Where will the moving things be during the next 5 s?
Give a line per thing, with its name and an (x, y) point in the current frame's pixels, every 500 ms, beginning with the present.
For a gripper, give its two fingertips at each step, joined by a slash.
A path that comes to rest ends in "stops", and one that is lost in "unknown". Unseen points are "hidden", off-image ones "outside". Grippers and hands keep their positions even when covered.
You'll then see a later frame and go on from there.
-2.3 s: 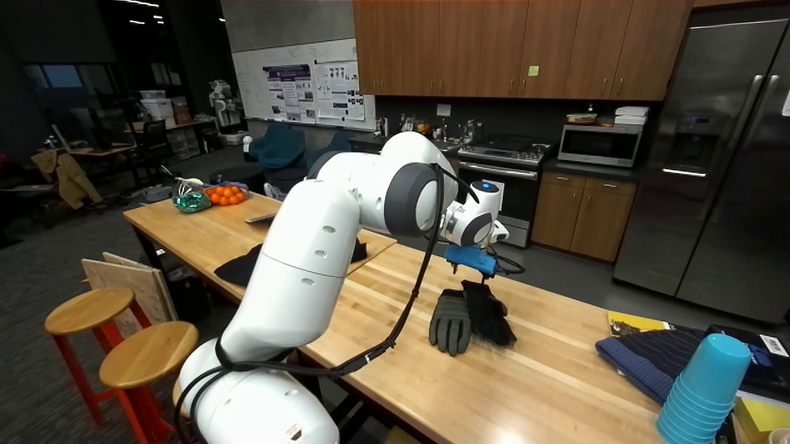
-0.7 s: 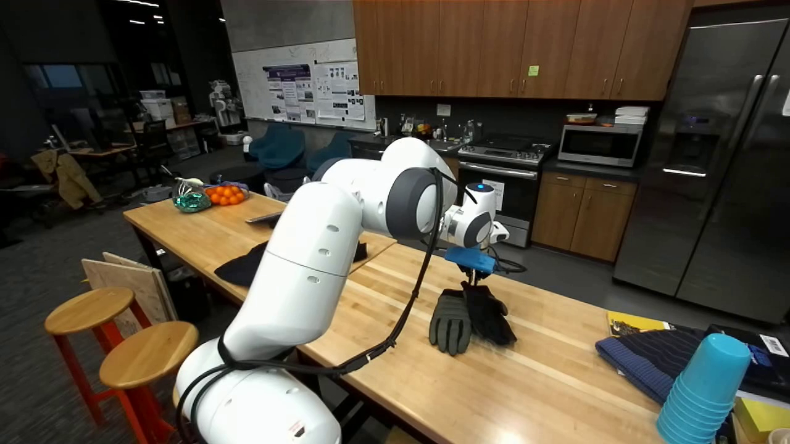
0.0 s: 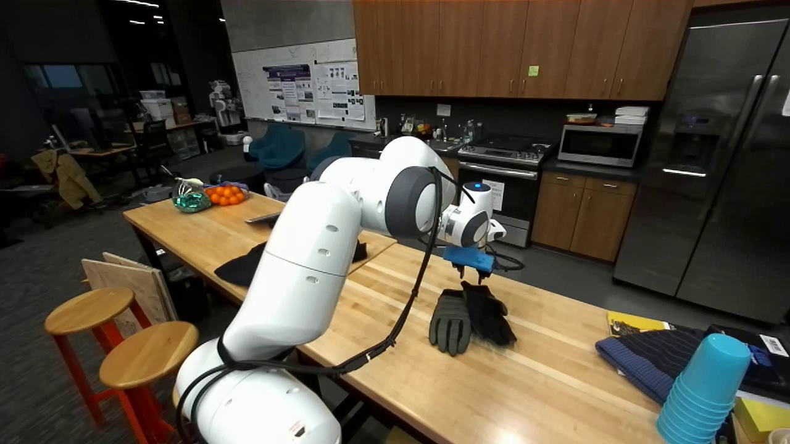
black and gray-green glove: (488, 313) (488, 313) (488, 313) (488, 313) (488, 313) (488, 313) (488, 313) (488, 314) (490, 314) (489, 304) (483, 278)
gripper: (479, 281)/(463, 276) (479, 278)/(452, 274) (483, 284)/(454, 283) (482, 285)/(454, 284) (482, 284)/(454, 284) (482, 280)/(454, 280) (479, 284)/(452, 283) (471, 287)/(459, 287) (468, 286)/(467, 286) (476, 273)/(474, 273) (485, 235)/(484, 235)

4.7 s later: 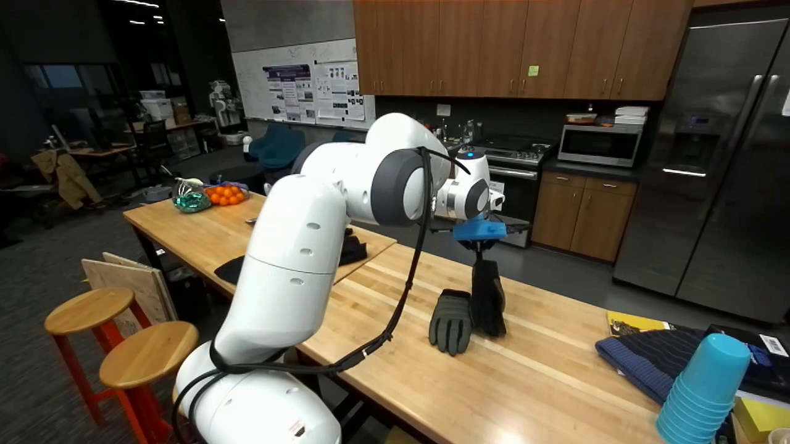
black and gray-green glove: (488, 297) (478, 261) (480, 253) (474, 250) (455, 240) (440, 233) (439, 234) (429, 234) (417, 233) (406, 231) (394, 229)
gripper: (481, 257)/(479, 257) (487, 219)/(486, 220) (485, 217)/(483, 217) (481, 214)/(479, 214) (463, 199)/(461, 199) (447, 193)/(445, 193) (447, 193)/(446, 193) (433, 195)/(431, 194) (402, 187)/(400, 187) (392, 177)/(391, 177) (404, 191)/(403, 191)

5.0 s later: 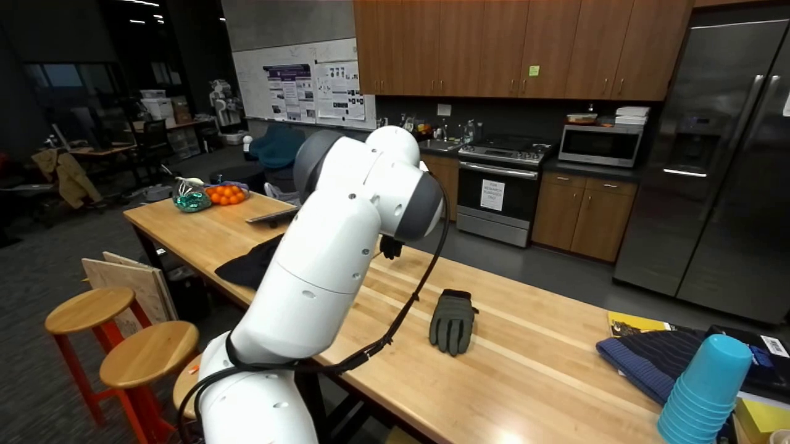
black and gray-green glove: (394, 229) hidden hidden hidden hidden hidden hidden hidden (407, 305) stops
gripper: (404, 191)/(403, 191) (445, 220)/(444, 220) (459, 231)/(457, 230) (434, 254)/(433, 254) (431, 271)/(429, 271) (431, 276)/(420, 276) (433, 275)/(418, 276) (434, 247)/(406, 250) (413, 223)/(385, 228) (391, 215)/(365, 225) (394, 222)/(368, 231)

